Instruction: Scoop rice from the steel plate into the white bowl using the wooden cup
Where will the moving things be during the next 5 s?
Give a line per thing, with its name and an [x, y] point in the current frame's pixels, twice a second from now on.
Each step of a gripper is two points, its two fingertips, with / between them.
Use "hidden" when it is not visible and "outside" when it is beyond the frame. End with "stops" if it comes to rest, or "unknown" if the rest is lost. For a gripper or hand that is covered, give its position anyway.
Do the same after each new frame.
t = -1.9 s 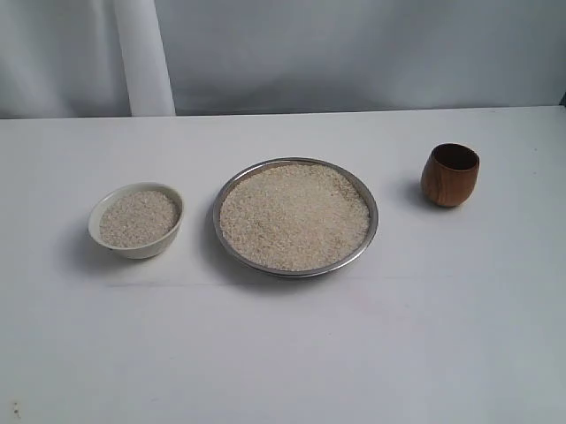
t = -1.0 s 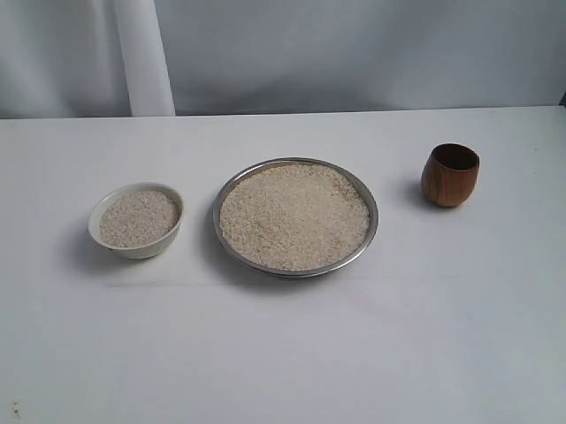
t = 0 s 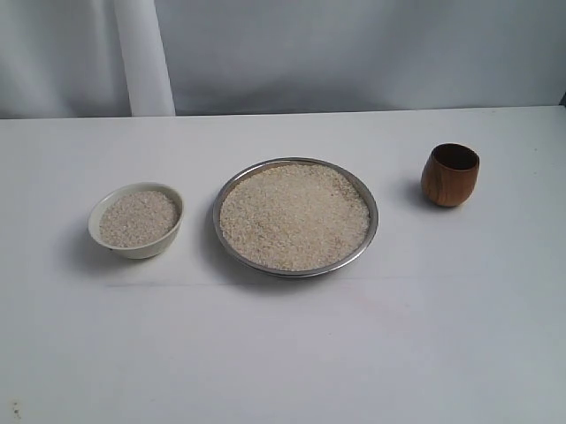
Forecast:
robot's right gripper: outside outside outside outside outside outside [464, 149]/[533, 134] [437, 204]/[509, 190] [428, 205]/[494, 191] [418, 189]/[480, 174] [412, 176]/[470, 165]

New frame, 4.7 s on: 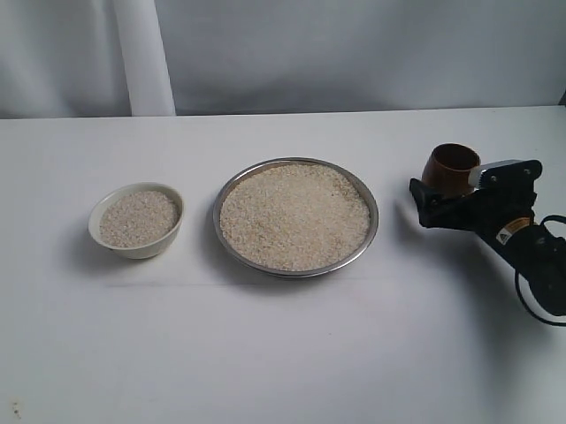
wooden cup: [450, 175] [450, 175] [450, 175] [450, 174] [450, 171] [455, 168] [453, 157] [433, 136] [383, 89] [349, 83] [332, 106]
robot's right gripper: [414, 185]/[473, 172] [414, 172]/[473, 162] [411, 167]/[470, 156] [409, 172]/[466, 161] [414, 171]/[456, 163] [417, 170]/[459, 163] [419, 164]/[462, 155] [392, 144]/[430, 127] [349, 113]/[391, 76] [331, 104]/[355, 42] [367, 128]/[363, 66]

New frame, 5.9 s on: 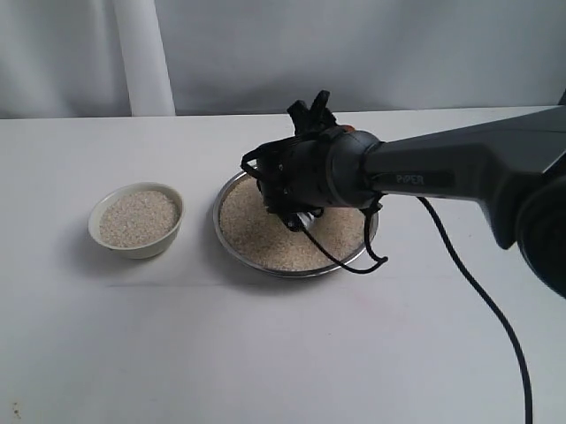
wooden cup: [305, 178] [310, 187] [310, 203] [307, 208] [303, 208] [296, 204] [282, 200] [275, 198] [274, 195] [262, 155] [235, 127]
robot's right gripper: [366, 171]/[334, 130] [366, 189]/[336, 146] [364, 204]/[336, 163] [348, 220]/[326, 176] [325, 231]/[312, 184] [310, 235]/[300, 187] [290, 240]/[289, 192] [275, 237]/[288, 192] [265, 227]/[291, 186] [240, 168]/[278, 129] [234, 156]/[273, 117]

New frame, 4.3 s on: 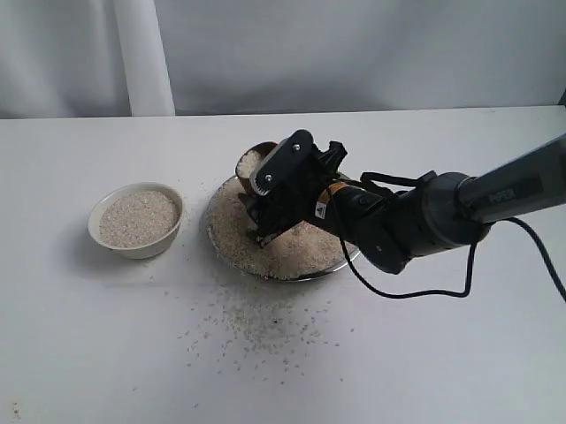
wooden cup: [264, 172] [258, 130] [201, 122] [160, 129] [152, 160] [147, 176] [164, 167] [158, 158] [148, 154] [139, 150] [212, 88]
robot's right gripper: [246, 199]/[281, 161] [236, 156]/[275, 117] [201, 140]/[238, 97] [149, 151]/[170, 99] [158, 182]/[151, 127] [170, 190]/[148, 140] [190, 176]/[160, 129] [180, 169]/[139, 129] [171, 155]/[124, 118] [164, 163]/[143, 108] [217, 120]/[228, 58]

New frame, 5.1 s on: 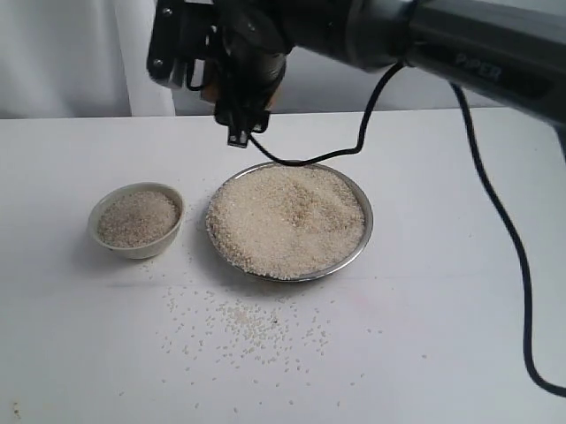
wooden cup: [237, 78] [308, 111] [324, 173] [311, 177] [298, 180] [285, 184] [279, 185] [273, 186] [267, 185] [261, 176] [226, 128]
robot's right gripper: [244, 117]/[256, 57] [319, 142]/[311, 89] [345, 185]/[324, 143] [345, 192]/[321, 153] [321, 206]/[303, 165] [299, 217]/[286, 173] [287, 223]/[277, 179] [276, 230]/[277, 187] [263, 233]/[272, 192] [249, 218]/[260, 179] [213, 165]/[228, 124]

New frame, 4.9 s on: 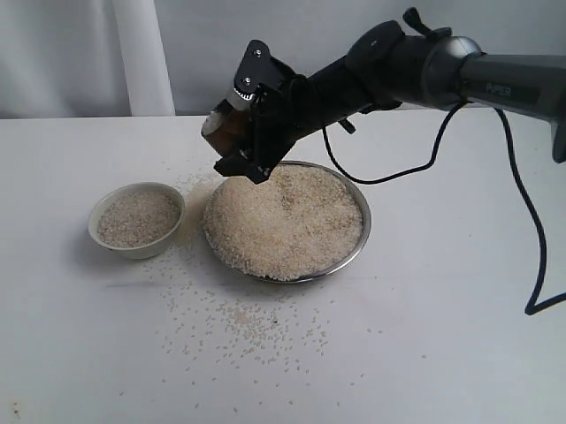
wooden cup: [232, 130] [206, 122] [179, 115] [161, 118] [156, 136] [153, 142] [150, 145] [147, 148] [141, 152] [135, 154] [131, 153]
robot's right gripper: [220, 168]/[235, 128] [173, 167]/[189, 121] [139, 138]/[158, 82] [147, 170]/[151, 114] [153, 161]/[151, 106] [162, 166]/[155, 113] [165, 163]/[152, 111] [161, 160]/[141, 110] [157, 165]/[129, 118] [154, 164]/[120, 121] [152, 155]/[116, 113]

